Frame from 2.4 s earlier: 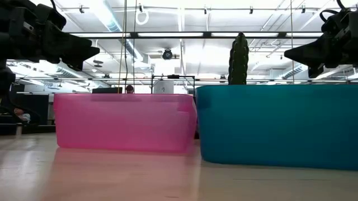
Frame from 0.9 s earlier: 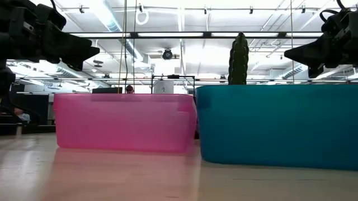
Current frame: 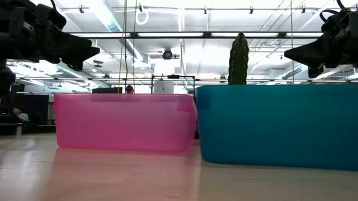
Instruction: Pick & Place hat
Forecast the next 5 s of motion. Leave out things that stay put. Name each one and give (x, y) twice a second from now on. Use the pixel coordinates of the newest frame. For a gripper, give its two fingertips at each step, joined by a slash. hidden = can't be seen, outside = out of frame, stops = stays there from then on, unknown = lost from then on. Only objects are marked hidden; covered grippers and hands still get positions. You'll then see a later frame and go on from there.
robot's right gripper: (285, 53)/(285, 54) (285, 53)/(285, 54) (284, 53)/(284, 54) (285, 42)/(285, 43) (289, 27)/(288, 28) outside outside outside outside outside outside

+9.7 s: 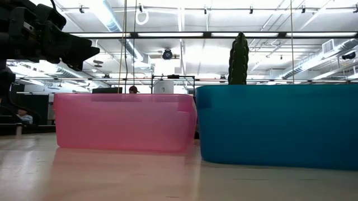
dark baseball cap: hidden hidden hidden (270, 92) (285, 127) (289, 140) (291, 144) stops
robot's right gripper: outside outside (289, 22)/(288, 22) (284, 76)/(283, 76) (280, 103)/(279, 104) (277, 100)/(272, 104) (288, 80)/(281, 94) (282, 46)/(278, 58) (291, 62)/(292, 65) (286, 72)/(294, 74) (297, 98)/(307, 97)

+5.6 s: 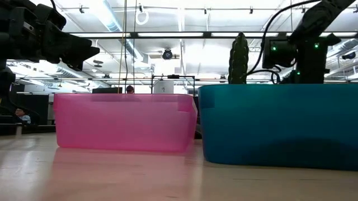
dark baseball cap: hidden hidden hidden (276, 52) (273, 39) (273, 32) (276, 32) (279, 32) (284, 36) (294, 60) (288, 88)
robot's right gripper: (296, 128)/(307, 128) (307, 129)/(308, 128) (304, 100)/(304, 100) (289, 50)/(289, 50) (307, 34)/(307, 34) (298, 32)/(298, 32) (288, 18)/(288, 18) (310, 40)/(310, 40) (322, 45)/(322, 45) (326, 60)/(326, 60) (304, 70)/(304, 70)

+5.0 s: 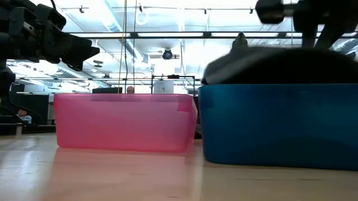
dark baseball cap: (288, 88) (282, 118) (282, 119) (281, 118) (281, 118) (281, 118) (281, 119) (283, 122) (285, 126) stops
robot's right gripper: (304, 70)/(304, 70) (296, 107)/(296, 107) (303, 110)/(296, 109) (305, 91)/(285, 89) (257, 41)/(243, 46) (216, 37)/(215, 40) (213, 81)/(213, 81) (221, 106)/(221, 106) (221, 117)/(221, 117) (221, 115)/(221, 115) (215, 78)/(215, 78)

